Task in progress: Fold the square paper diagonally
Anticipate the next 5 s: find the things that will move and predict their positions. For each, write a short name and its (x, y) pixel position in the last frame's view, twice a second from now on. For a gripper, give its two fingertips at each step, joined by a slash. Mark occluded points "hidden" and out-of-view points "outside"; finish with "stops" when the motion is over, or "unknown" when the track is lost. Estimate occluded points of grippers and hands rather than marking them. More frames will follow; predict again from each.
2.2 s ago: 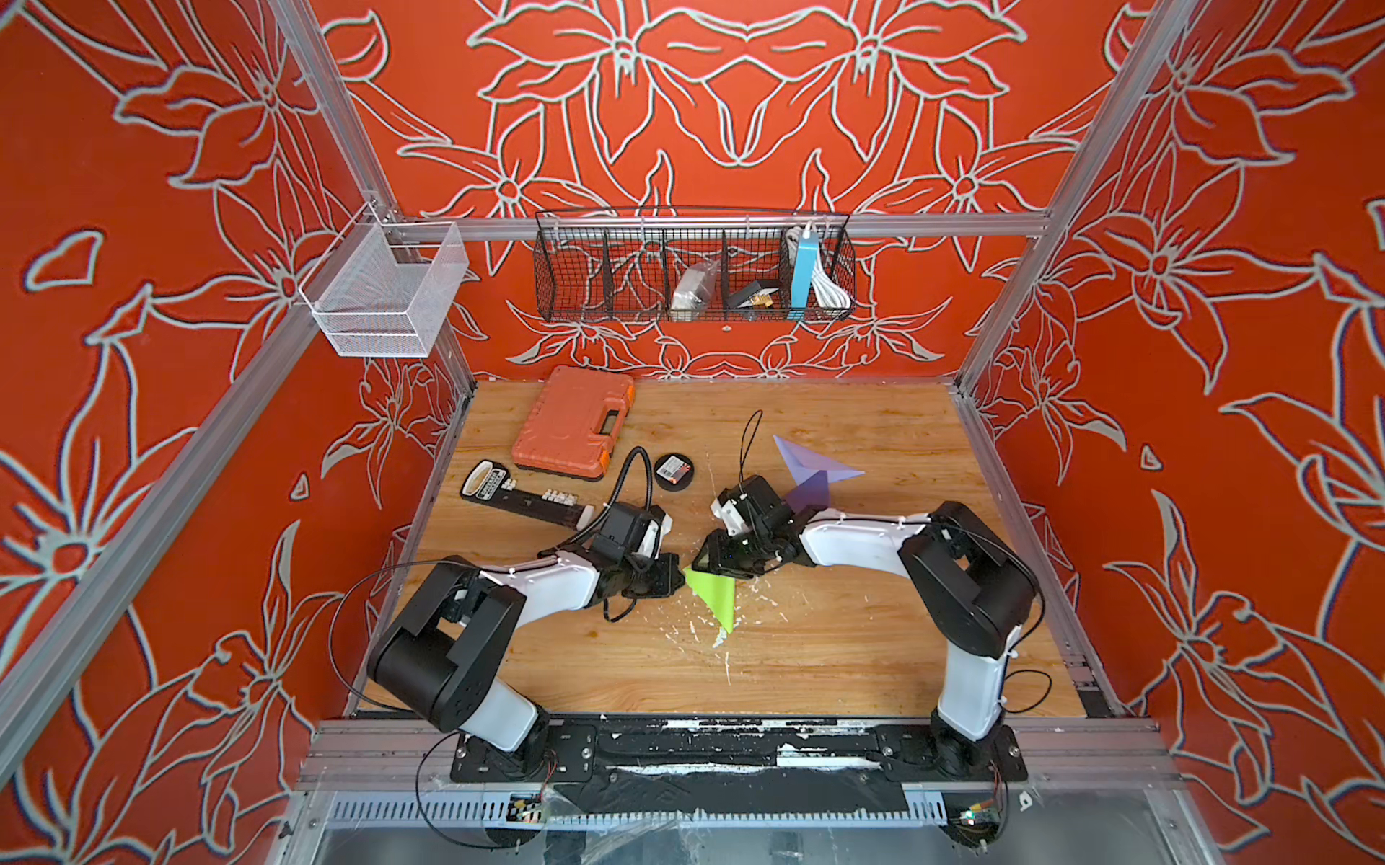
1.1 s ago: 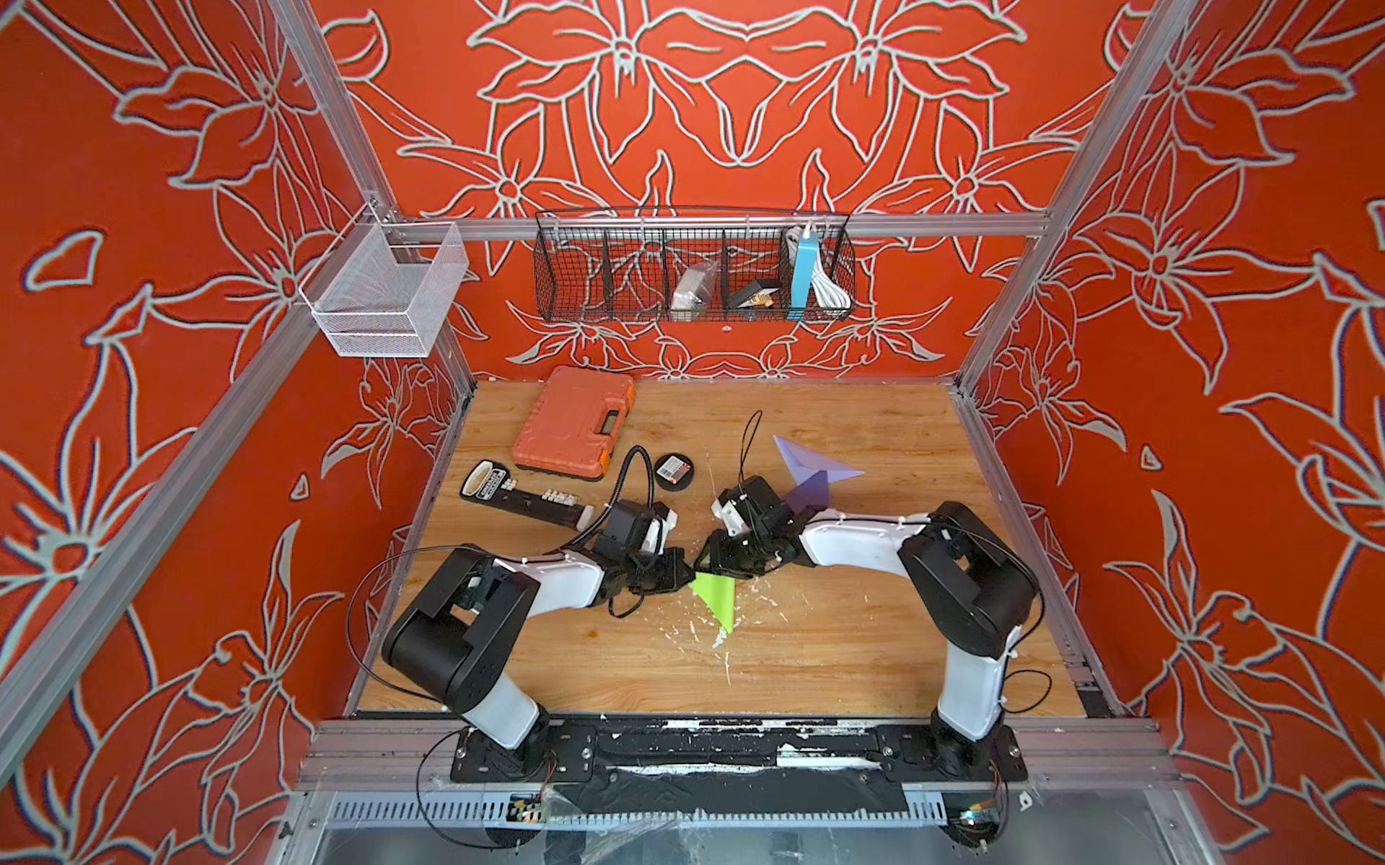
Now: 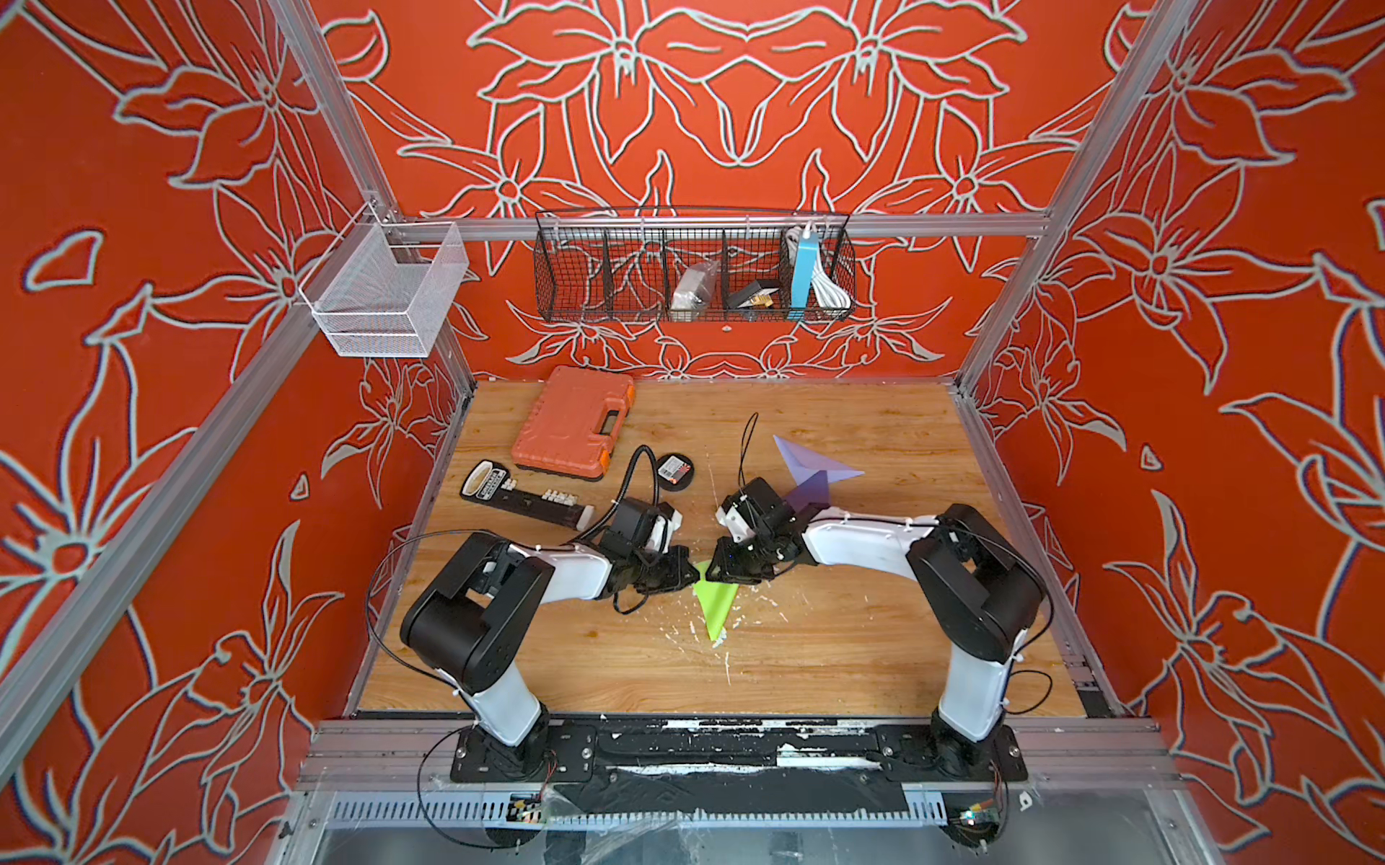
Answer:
robot's right gripper: (707, 578)/(718, 579) (715, 585)/(723, 584) (717, 585)/(724, 585) (717, 585)/(724, 585) (717, 586)/(724, 585) (719, 586)/(725, 586) (720, 586)/(725, 586) (723, 585)/(727, 585) (743, 586)/(743, 586) (761, 581)/(761, 581) (778, 577)/(778, 577)

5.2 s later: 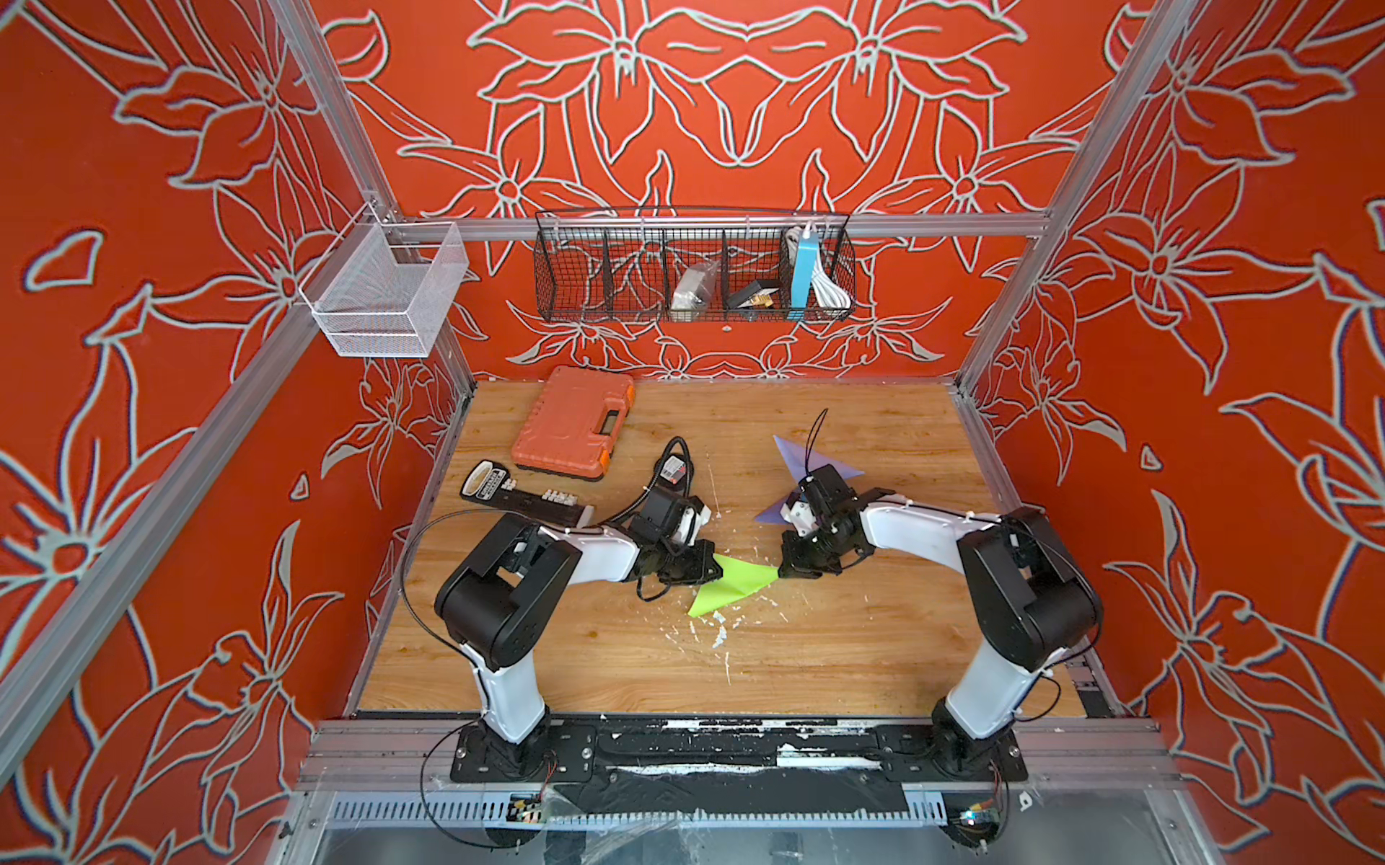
robot's right gripper: (783, 573)/(783, 573) (782, 568)/(782, 568) (747, 594)/(747, 594) (743, 591)/(743, 591) (735, 593)/(735, 593) (732, 594)/(732, 594) (729, 598)/(729, 598) (736, 610)/(736, 610) (728, 599)/(728, 599) (714, 596)/(714, 596) (711, 603)/(711, 603)

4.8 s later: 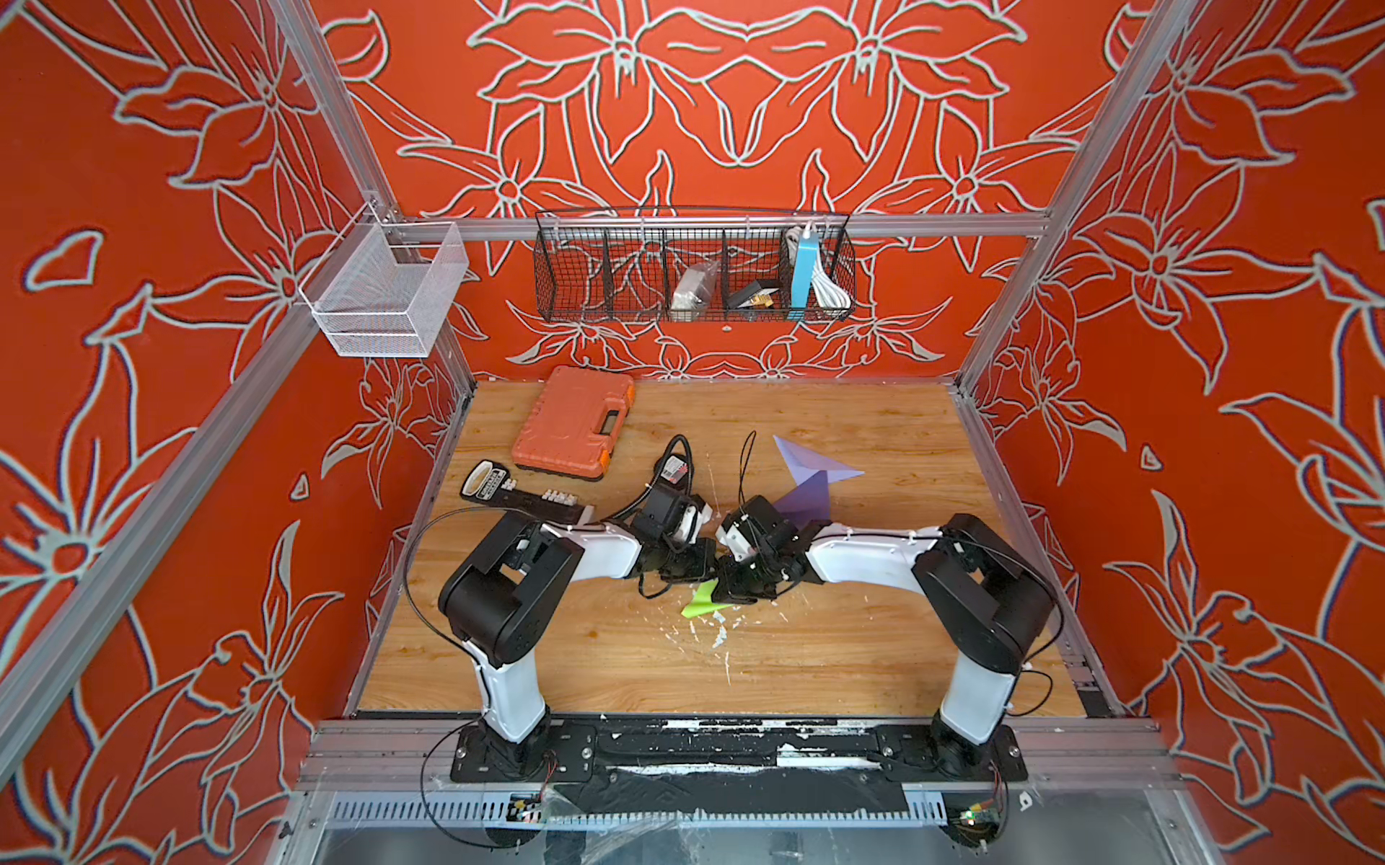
robot's left gripper: (722, 572)/(722, 572) (722, 572)/(722, 572) (722, 572)/(722, 572) (722, 571)/(722, 571) (720, 572)/(720, 572) (721, 583)/(721, 583) (719, 601)/(719, 601) (722, 608)/(722, 608) stops
robot's right gripper: (712, 600)/(712, 600) (708, 608)/(708, 608) (709, 614)/(709, 614) (724, 598)/(724, 598) (739, 601)/(739, 601) (739, 600)/(739, 600) (738, 600)/(738, 600) (737, 600)/(737, 600) (738, 600)/(738, 600) (735, 597)/(735, 597) (746, 580)/(746, 580)

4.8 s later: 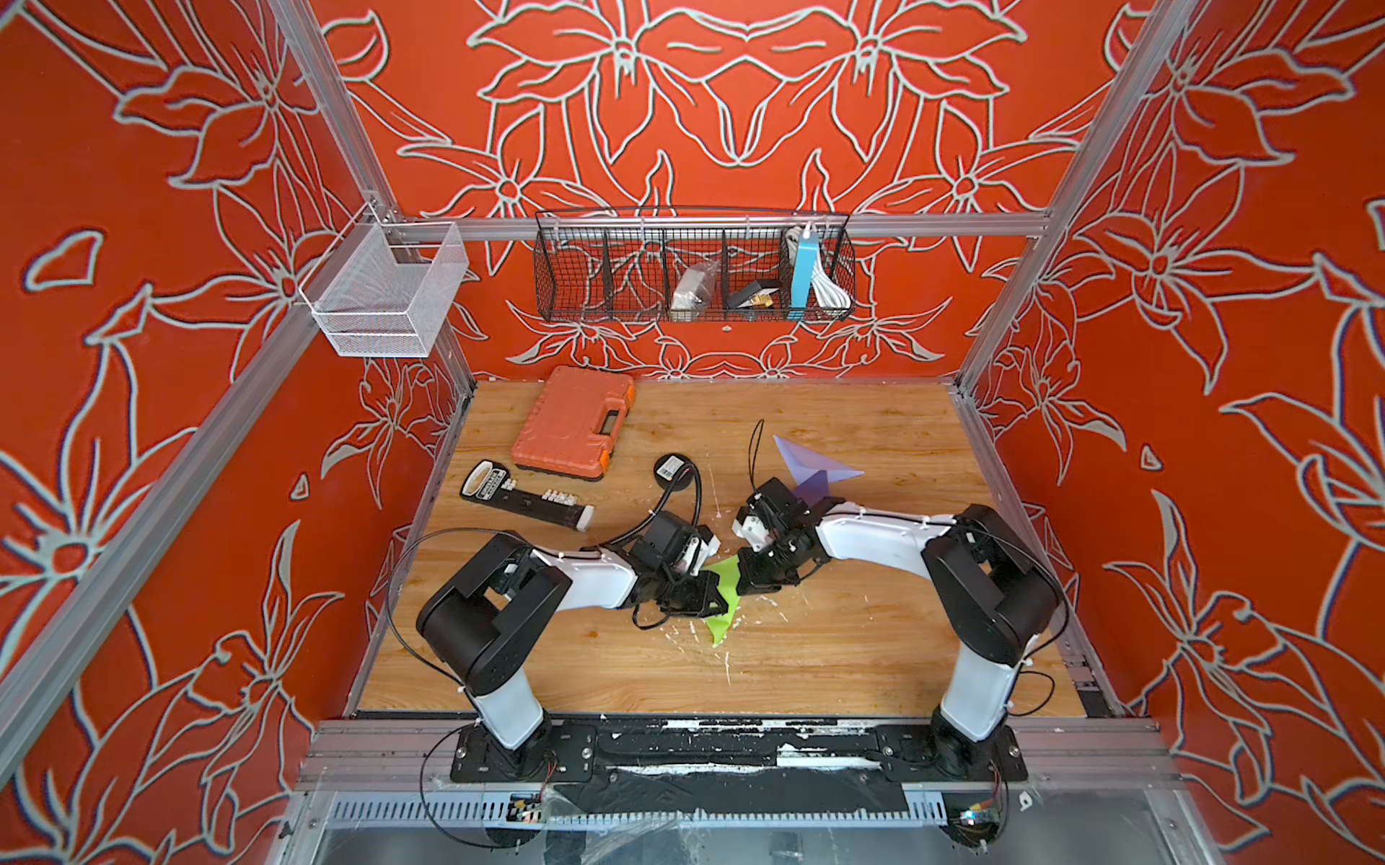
robot's right gripper: (741, 590)/(741, 590) (747, 570)/(747, 570) (751, 556)/(751, 556) (755, 549)/(755, 549) (755, 549)/(755, 549) (755, 549)/(755, 549) (755, 549)/(755, 549) (754, 553)/(754, 553) (731, 581)/(731, 581) stops

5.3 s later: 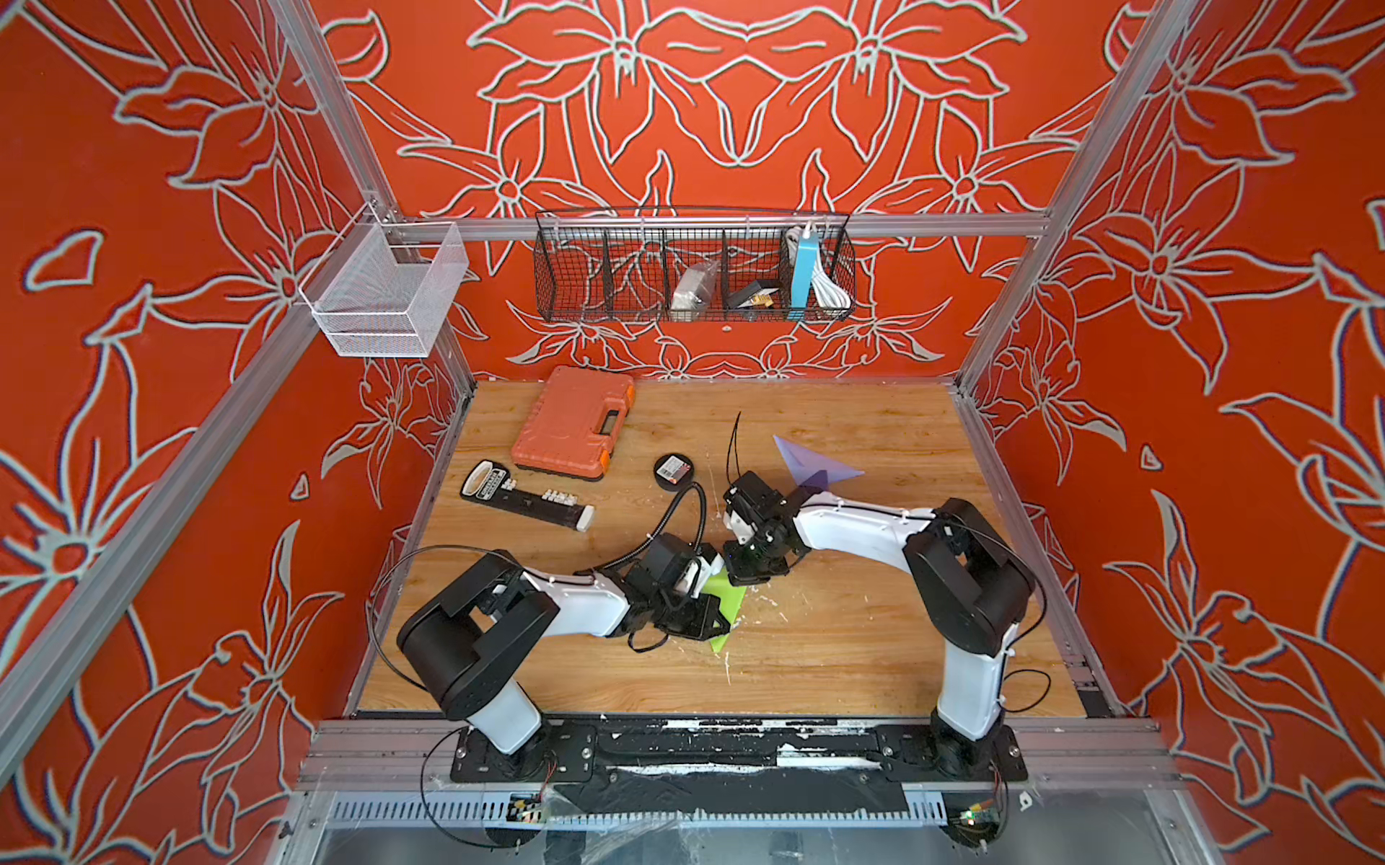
robot's left gripper: (728, 632)/(728, 632) (723, 646)/(723, 646) (727, 653)/(727, 653) (727, 663)/(727, 663) (720, 657)/(720, 657) (728, 644)/(728, 644) stops
robot's right gripper: (736, 581)/(736, 581) (735, 581)/(735, 581) (735, 581)/(735, 581) (734, 581)/(734, 581) (739, 579)/(739, 579) (741, 593)/(741, 593) (735, 597)/(735, 597) (736, 609)/(736, 609) (734, 615)/(734, 615) stops

